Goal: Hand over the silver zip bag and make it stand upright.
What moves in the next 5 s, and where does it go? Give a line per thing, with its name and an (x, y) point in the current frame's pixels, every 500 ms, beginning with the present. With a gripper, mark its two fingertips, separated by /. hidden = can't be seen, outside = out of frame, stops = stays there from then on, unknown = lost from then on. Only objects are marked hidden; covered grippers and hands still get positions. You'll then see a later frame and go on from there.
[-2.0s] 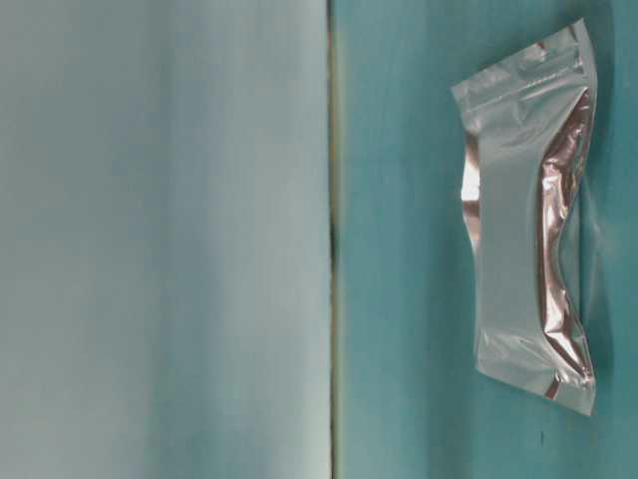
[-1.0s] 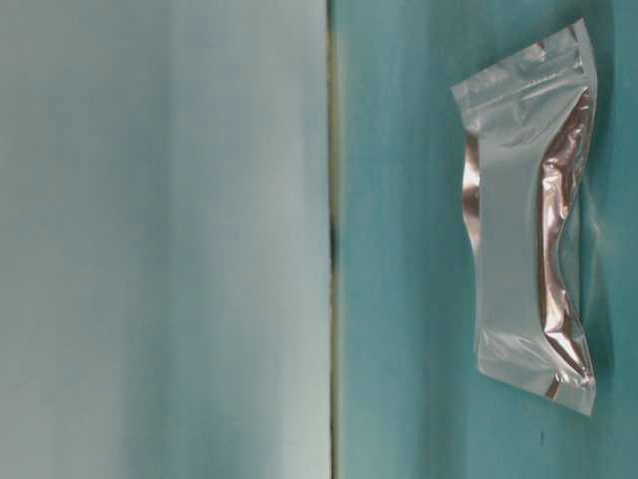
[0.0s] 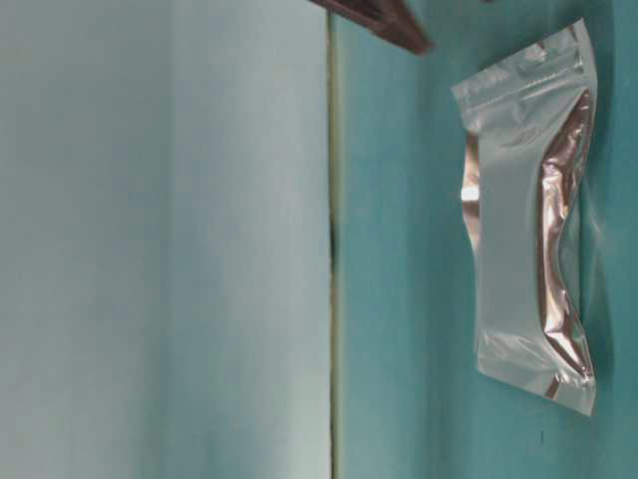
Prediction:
silver zip bag: (528, 220) (528, 220) (528, 220) (523, 220) (514, 220) (508, 229) (472, 254) (402, 260) (359, 171) (338, 158) (342, 186)
left gripper: (428, 50)/(488, 0) (472, 105)/(528, 51) (490, 140)/(543, 80) (511, 146)/(545, 103) (540, 141)/(546, 129) (525, 145)/(530, 136) (442, 175)/(447, 166) (311, 214)/(315, 205) (265, 158)/(266, 152) (243, 147)/(244, 144) (251, 175)/(251, 172)

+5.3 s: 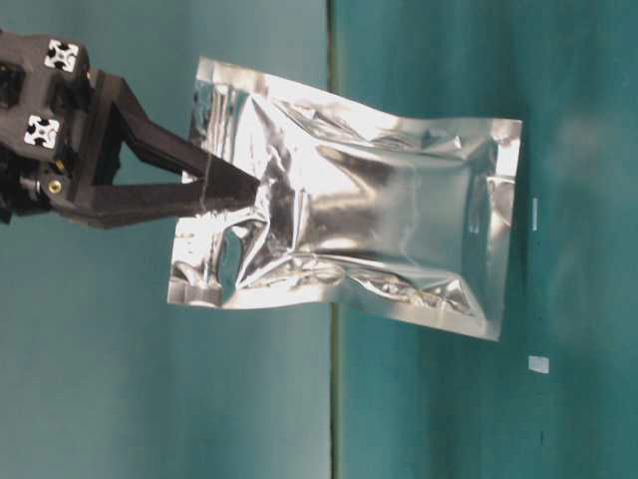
silver zip bag: (344, 203) (352, 203) (360, 203) (367, 204) (369, 204) (371, 204) (371, 205) (373, 208) (377, 210) (373, 212) (372, 214)
left gripper: (256, 193)/(255, 190) (267, 193)/(265, 191) (278, 194)/(276, 193) (287, 195)/(285, 195) (290, 196)/(287, 196) (293, 196)/(290, 197) (295, 198)/(292, 199) (295, 201)/(292, 202) (299, 203)/(295, 204) (326, 168)/(291, 207) (320, 194)/(286, 224)
right gripper: outside outside outside (408, 394)/(375, 383) (443, 307)/(399, 306) (478, 219)/(422, 228) (470, 196)/(423, 204) (458, 204)/(446, 208) (460, 207)/(449, 211) (460, 208)/(450, 212) (464, 209)/(453, 213)

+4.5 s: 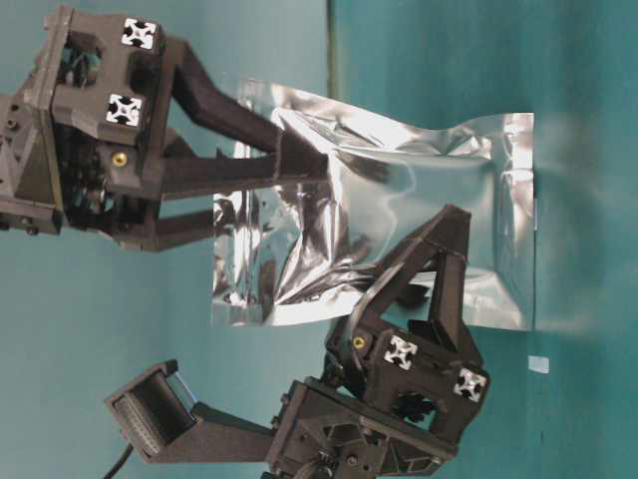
left gripper: (327, 167)/(291, 208) (319, 194)/(285, 224) (244, 161)/(223, 182) (187, 108)/(177, 120) (129, 55)/(130, 58) (98, 23)/(105, 20) (103, 22)/(109, 20) (105, 23)/(111, 21) (104, 24)/(111, 22) (108, 23)/(115, 21) (116, 24)/(123, 22)
right gripper: (460, 208)/(450, 212) (465, 209)/(454, 213) (466, 210)/(455, 214) (468, 210)/(456, 214) (469, 210)/(458, 214) (471, 211)/(459, 215) (473, 211)/(461, 215) stops

